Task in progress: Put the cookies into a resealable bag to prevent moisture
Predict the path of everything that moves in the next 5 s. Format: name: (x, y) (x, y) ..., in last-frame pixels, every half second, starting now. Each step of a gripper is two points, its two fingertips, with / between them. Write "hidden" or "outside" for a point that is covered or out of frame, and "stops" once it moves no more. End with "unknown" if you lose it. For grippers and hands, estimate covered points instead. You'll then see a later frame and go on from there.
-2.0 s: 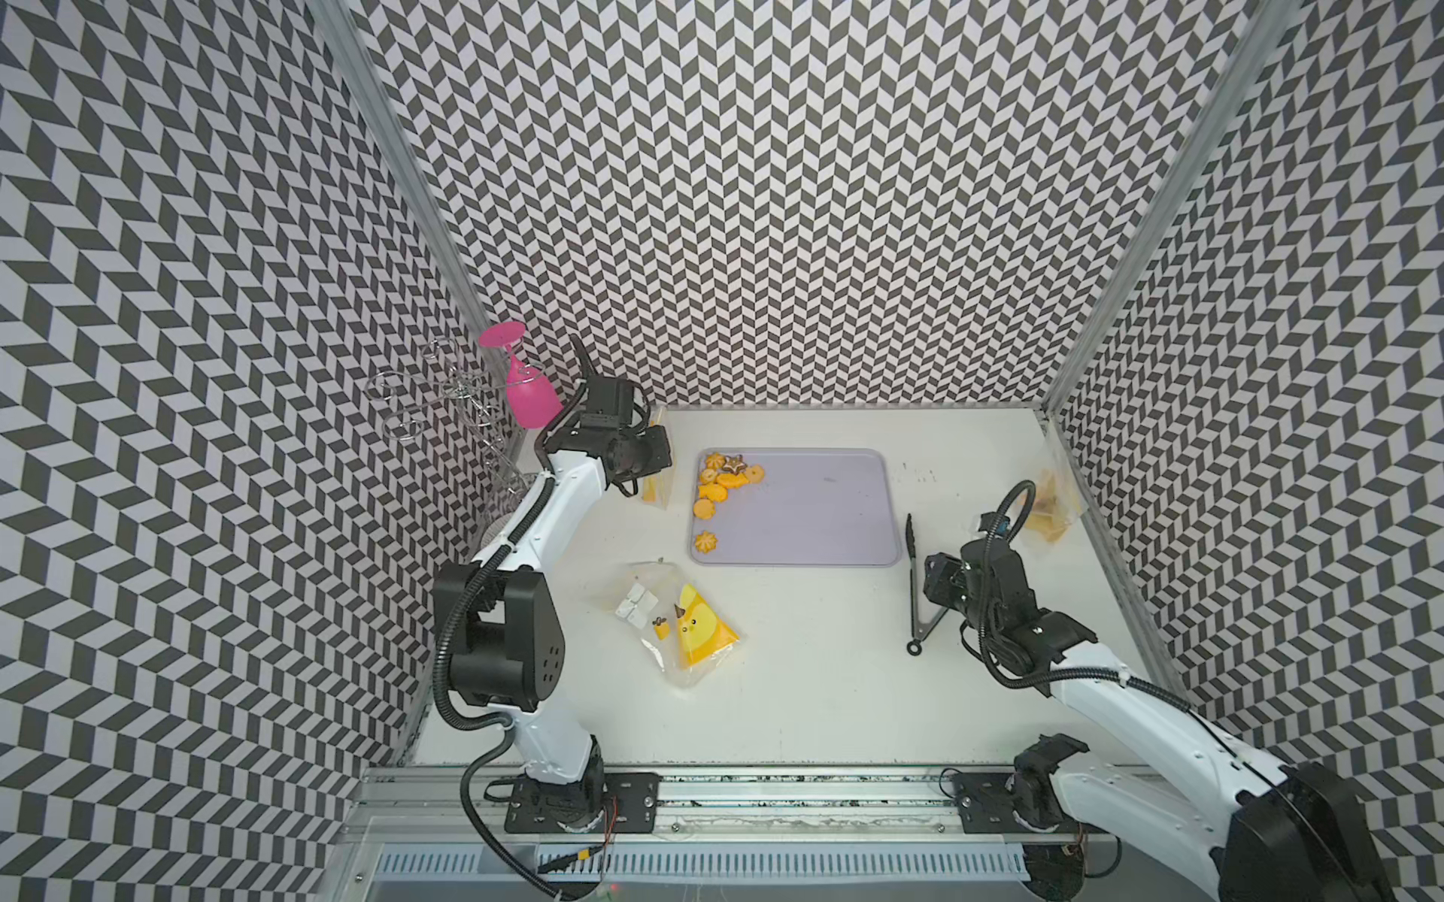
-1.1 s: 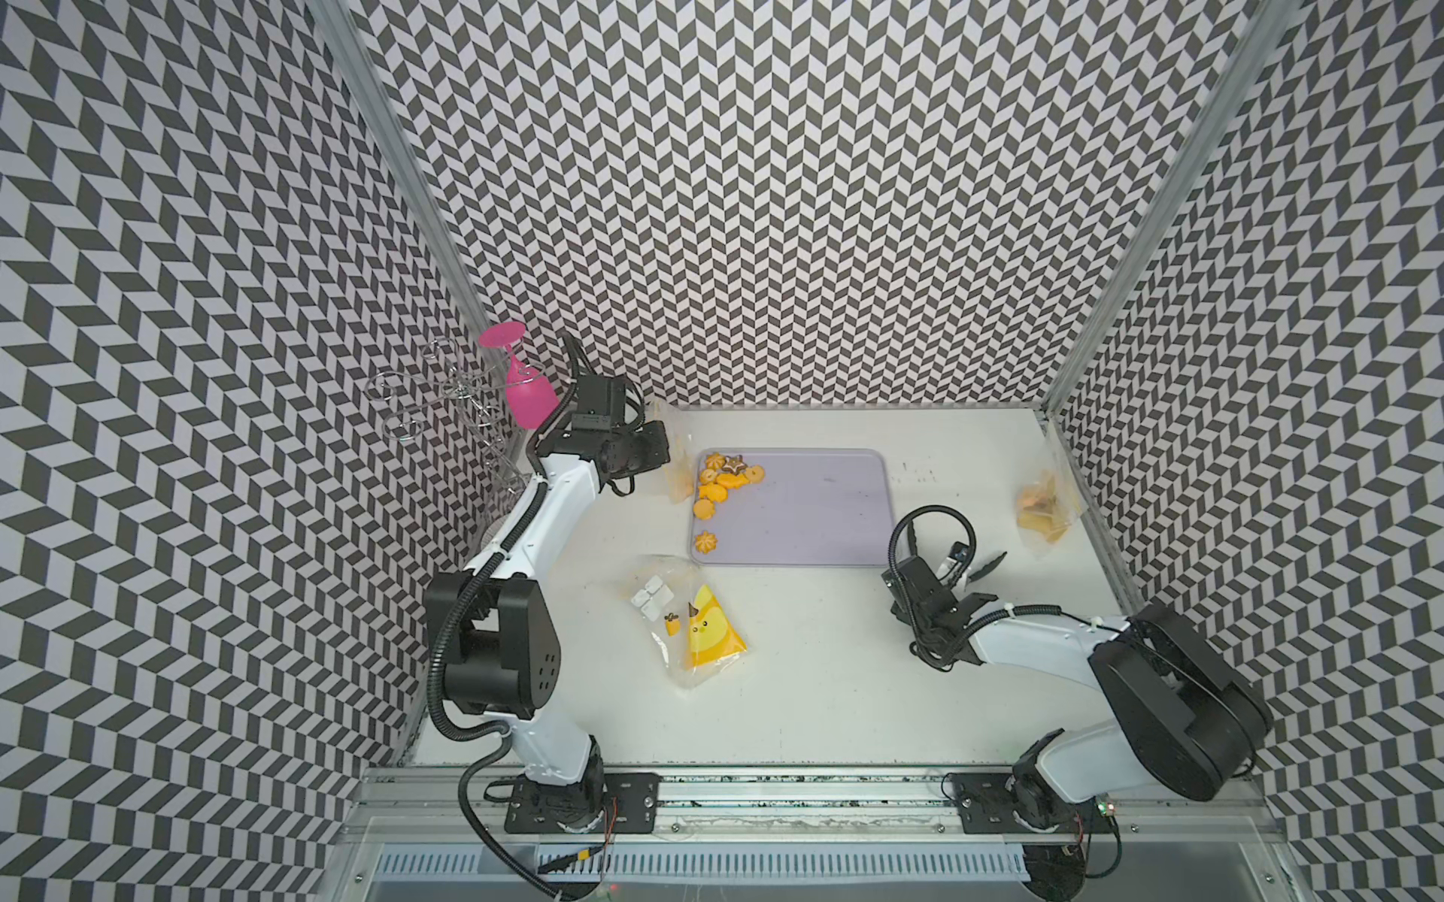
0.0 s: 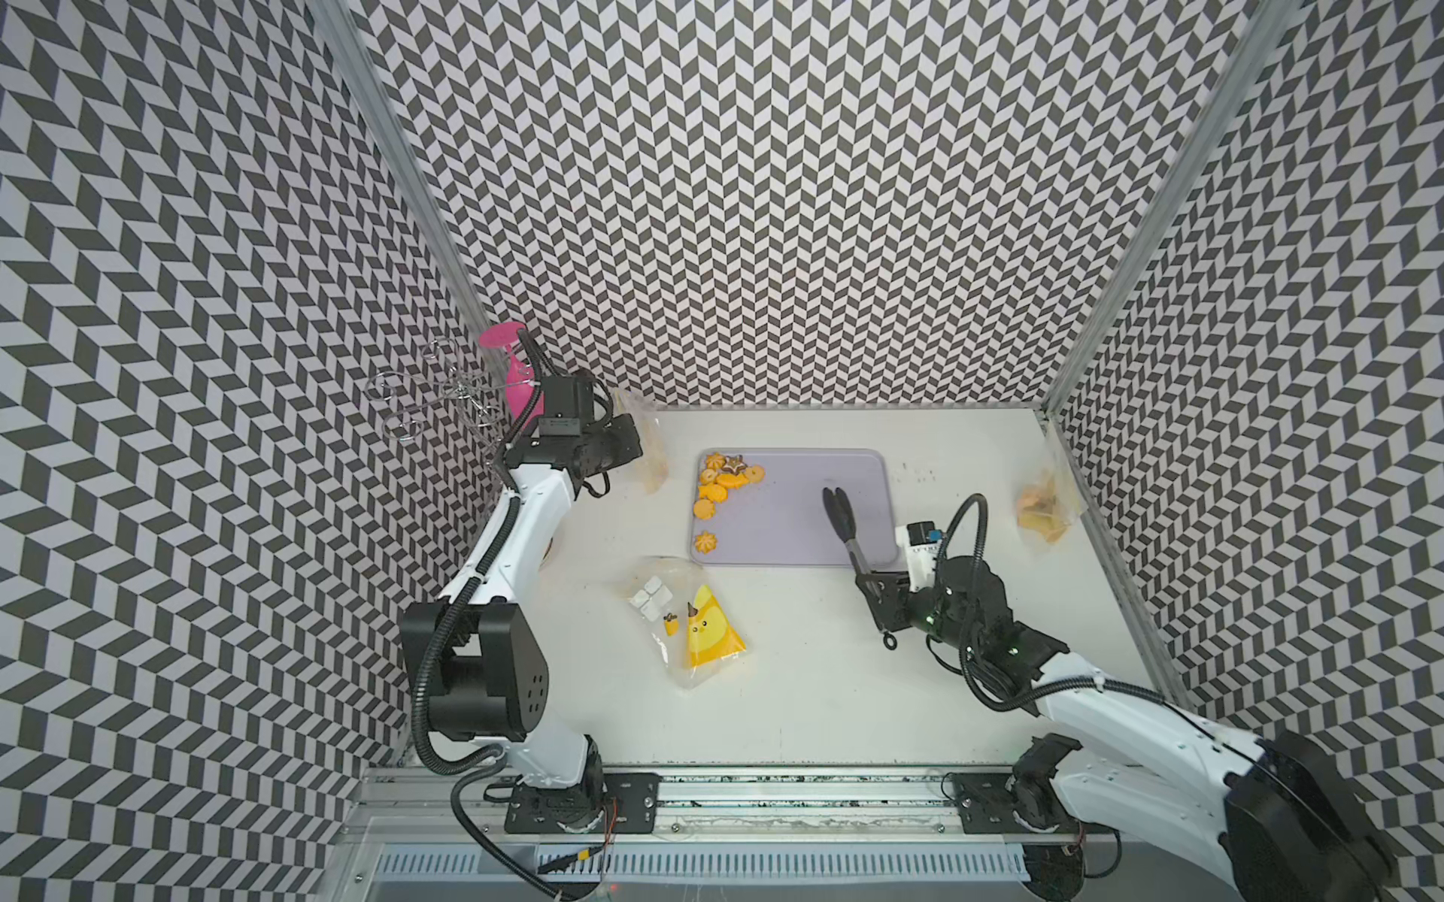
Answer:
black tongs: (857, 559) (824, 551) (835, 563) (836, 544) (827, 529) (800, 525) (806, 524) (796, 536) (780, 548) (765, 560) (755, 560)
clear resealable bag with yellow print: (645, 446) (605, 428) (605, 429) (613, 438) (624, 454) (634, 478) (607, 471) (632, 503) stops
left gripper: (639, 440)/(639, 449) (611, 435)/(611, 444) (612, 435)/(612, 444) (621, 426)/(621, 435) (634, 430)/(633, 439) (657, 458)/(652, 466) (667, 460)/(661, 465) (673, 477)/(666, 482) stops
right gripper: (864, 589)/(871, 577) (837, 569)/(838, 555) (842, 578)/(846, 565) (842, 561)/(846, 549) (833, 547)/(839, 536) (809, 545)/(821, 534) (813, 542)/(826, 533) (800, 552)/(815, 542) (782, 561)/(797, 549) (765, 569)/(779, 556) (757, 571)/(770, 557)

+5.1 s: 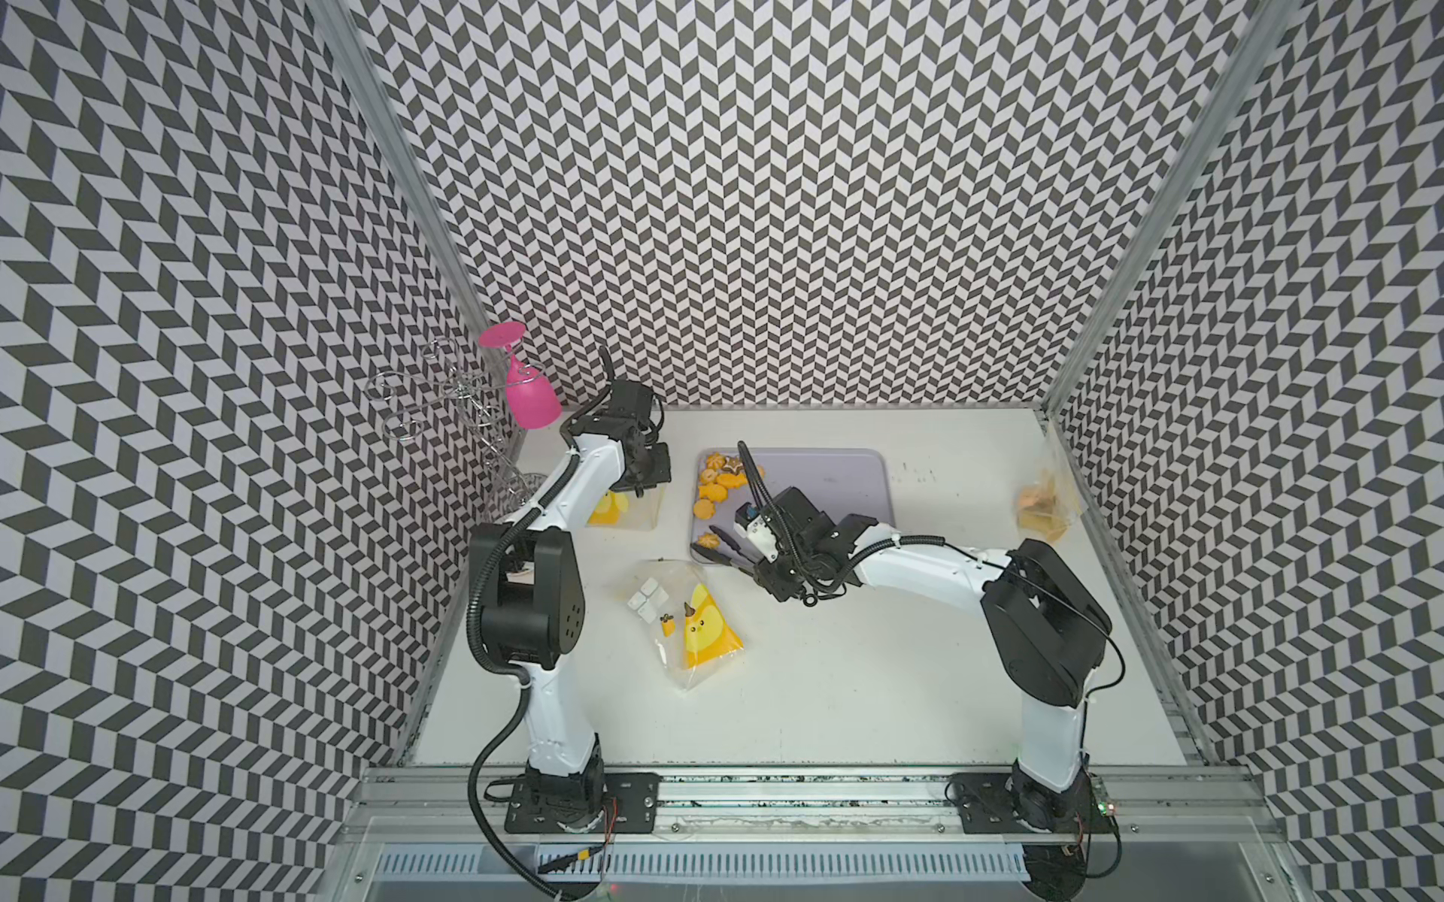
black tongs: (754, 559) (763, 552) (775, 540) (770, 555) (764, 552) (773, 538) (772, 524) (761, 511) (757, 517) (761, 529) (753, 534)
clear resealable bag with yellow print: (625, 505) (632, 505) (645, 510) (645, 510) (646, 509) stops
round orange cookie: (706, 541) (715, 532) (719, 534) (718, 534) (720, 529) (731, 502) (731, 481) (719, 466) (717, 475) (720, 484) (712, 491)
left gripper: (663, 474)/(657, 480) (672, 474)/(666, 480) (686, 478)/(679, 485) (686, 478)/(679, 485) (686, 478)/(680, 485) (689, 478)/(682, 485) stops
right gripper: (756, 571)/(769, 557) (765, 564)/(778, 550) (779, 555)/(793, 543) (772, 566)/(786, 552) (767, 564)/(780, 550) (777, 552)/(790, 541) (778, 542)/(791, 530) (765, 526)/(779, 515) (759, 533)/(774, 521) (759, 545)/(775, 534) (753, 552)/(769, 540)

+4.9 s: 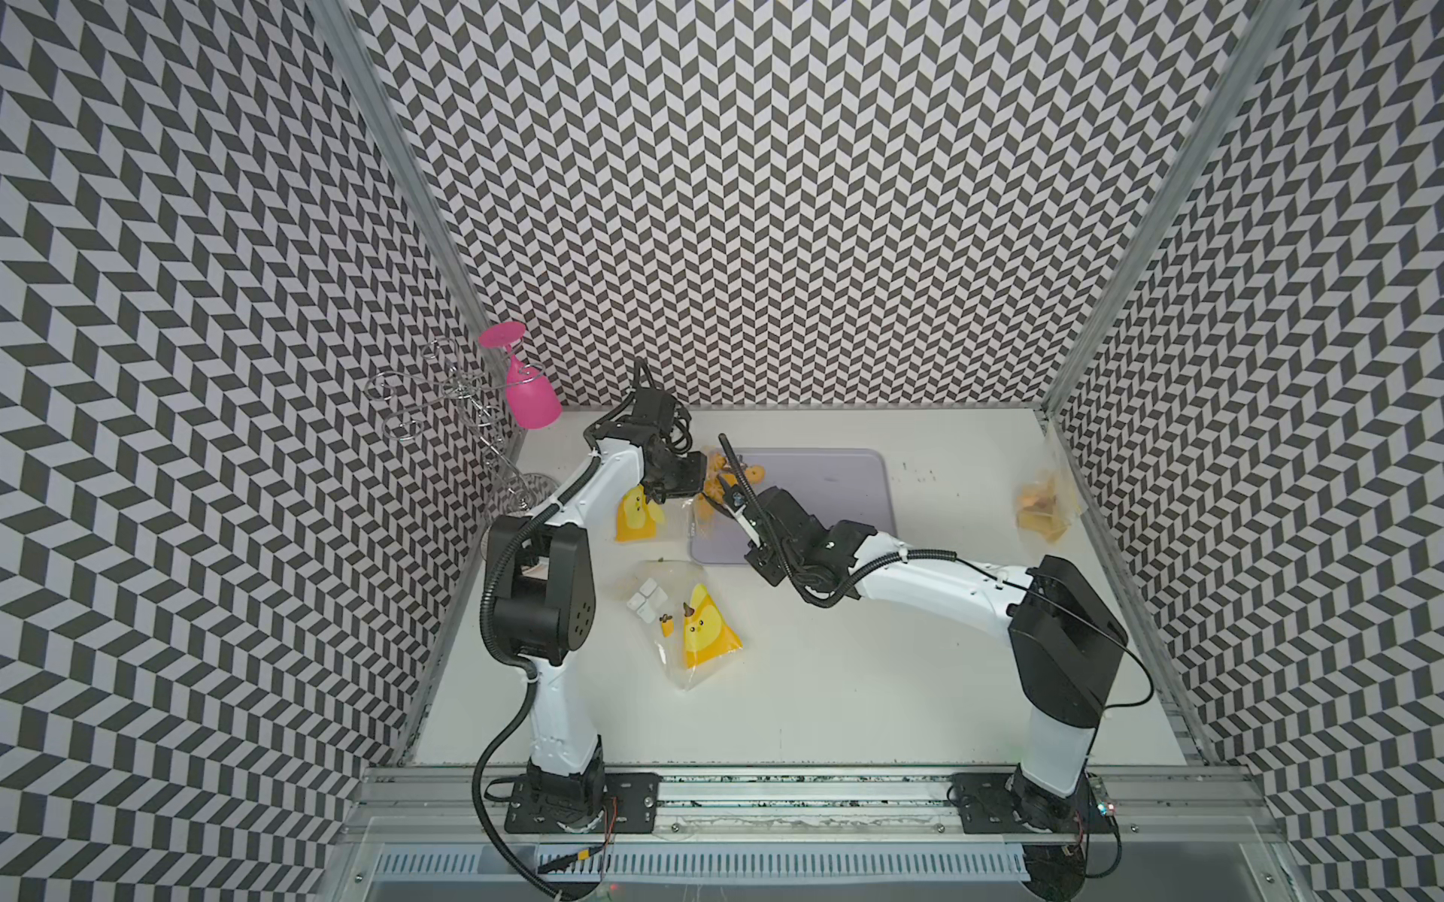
round orange cookie: (713, 489) (707, 499) (692, 492) (674, 493) (661, 498) (659, 502) (661, 503) (657, 503) stops
left gripper: (699, 483)/(693, 489) (699, 483)/(693, 489) (701, 483)/(695, 489) (703, 483)/(697, 489) (701, 481)/(694, 488) (698, 479)/(691, 486) (693, 477)/(686, 483) (681, 474)/(675, 480) (672, 470)/(665, 477) stops
right gripper: (754, 550)/(769, 539) (750, 558)/(766, 545) (742, 554)/(758, 540) (745, 547)/(759, 534) (744, 543)/(759, 528) (741, 537)/(757, 521) (756, 540)/(772, 525) (790, 559)/(803, 546) (758, 563)/(773, 549) (748, 558)/(763, 545) (741, 548)/(757, 534)

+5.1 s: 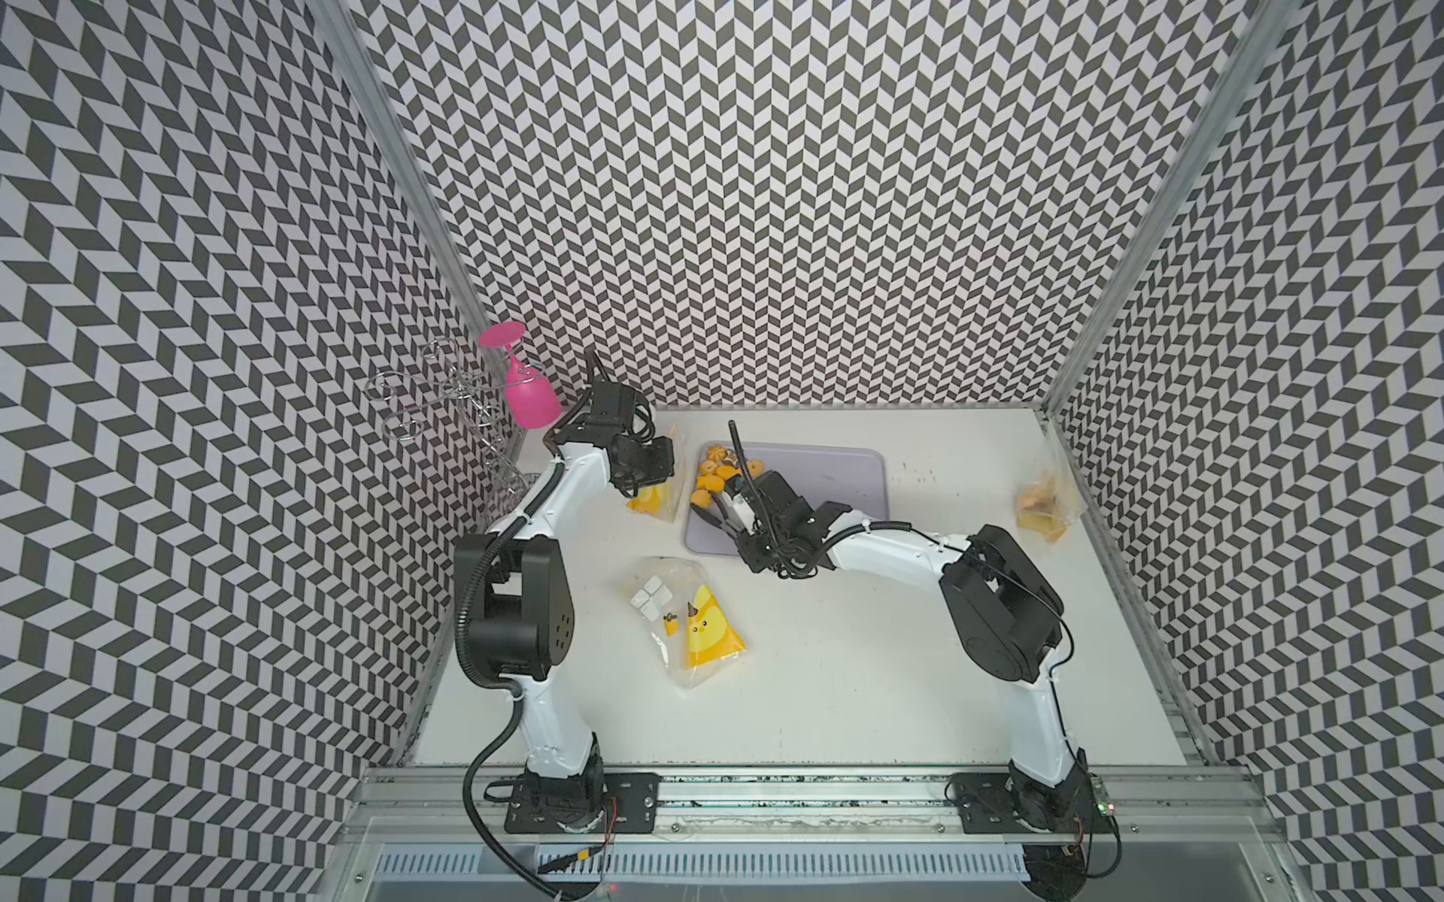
black tongs: (740, 532) (761, 536) (772, 522) (760, 512) (765, 527) (749, 537) (733, 532) (739, 534) (764, 529) stops
round orange cookie: (702, 498) (723, 493) (731, 468) (715, 460) (724, 477) (711, 494) (684, 492) (670, 505) stops
left gripper: (670, 469)/(663, 476) (678, 470)/(671, 477) (695, 478)/(688, 485) (699, 483)/(693, 489) (699, 483)/(693, 489) (699, 483)/(693, 489) (699, 483)/(693, 489) (699, 483)/(693, 489) (695, 482)/(689, 488) (687, 478)/(680, 485) (680, 475)/(674, 482)
right gripper: (740, 546)/(756, 532) (760, 550)/(776, 537) (774, 538)/(790, 527) (763, 530)/(778, 519) (763, 543)/(778, 531) (749, 552)/(765, 539) (733, 548)/(749, 534) (739, 548)/(755, 534) (771, 551)/(787, 538) (773, 547)/(788, 536) (760, 537)/(776, 526)

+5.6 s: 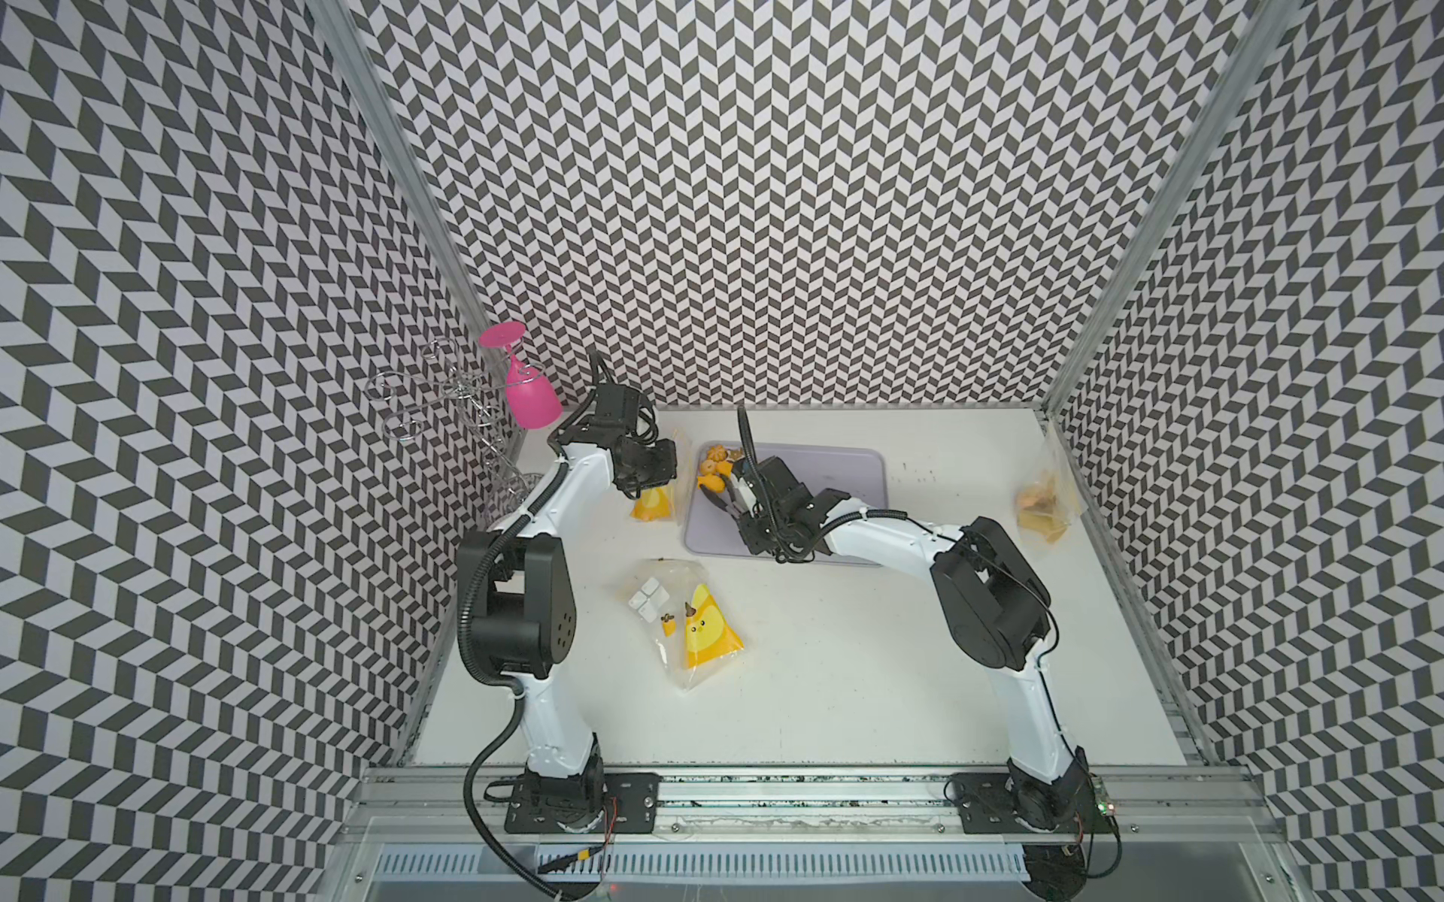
black tongs: (749, 514) (765, 501) (767, 503) (759, 514) (743, 530) (735, 542) (726, 546) (726, 537) (765, 528) (788, 508) (765, 509)
round orange cookie: (711, 480) (727, 456) (726, 455) (715, 469) (701, 485) (693, 498) (682, 507) stops
right gripper: (745, 525)/(760, 514) (767, 517)/(783, 506) (769, 520)/(785, 509) (758, 531)/(774, 519) (741, 546)/(757, 532) (732, 558)/(748, 544) (724, 561)/(739, 548) (722, 550)/(738, 537) (772, 552)/(787, 539) (790, 525)/(806, 515) (765, 521)/(780, 510)

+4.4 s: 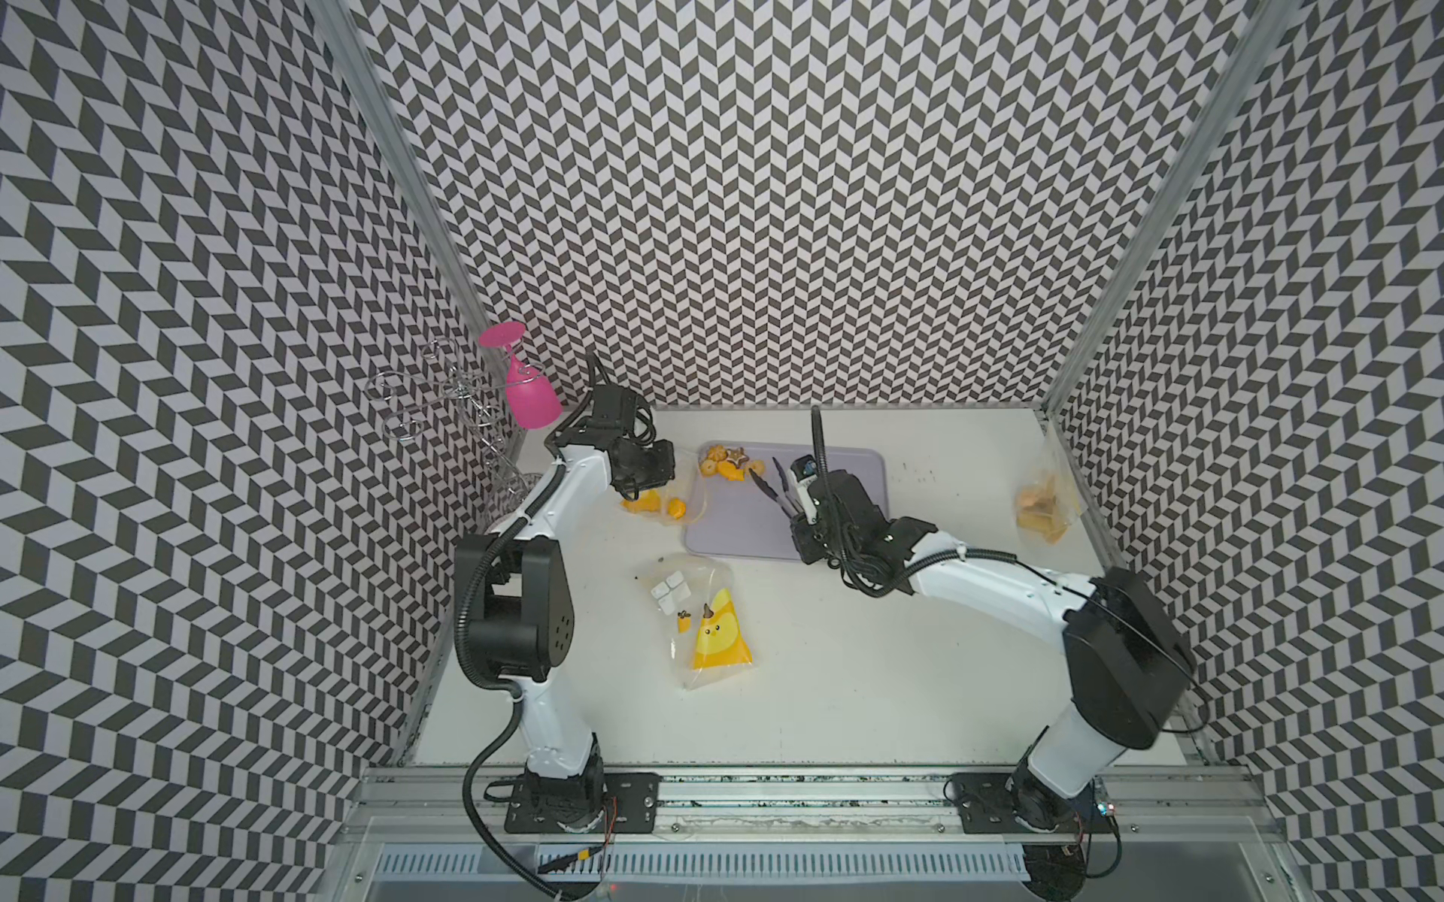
black tongs: (792, 507) (765, 510) (763, 507) (756, 501) (762, 502) (779, 506) (757, 536) (742, 537) (727, 530) (732, 531) (781, 538)
fish-shaped orange cookie: (729, 469) (729, 469) (729, 469) (725, 466) (729, 462) (739, 455) (704, 485) (695, 496) (681, 493) (682, 506) (683, 510)
right gripper: (794, 525)/(810, 516) (765, 521)/(781, 510) (763, 521)/(778, 510) (756, 514)/(772, 503) (764, 516)/(779, 506) (785, 525)/(801, 514) (766, 555)/(780, 541) (745, 552)/(759, 538) (727, 543)/(742, 530) (731, 547)/(747, 534) (785, 562)/(801, 552)

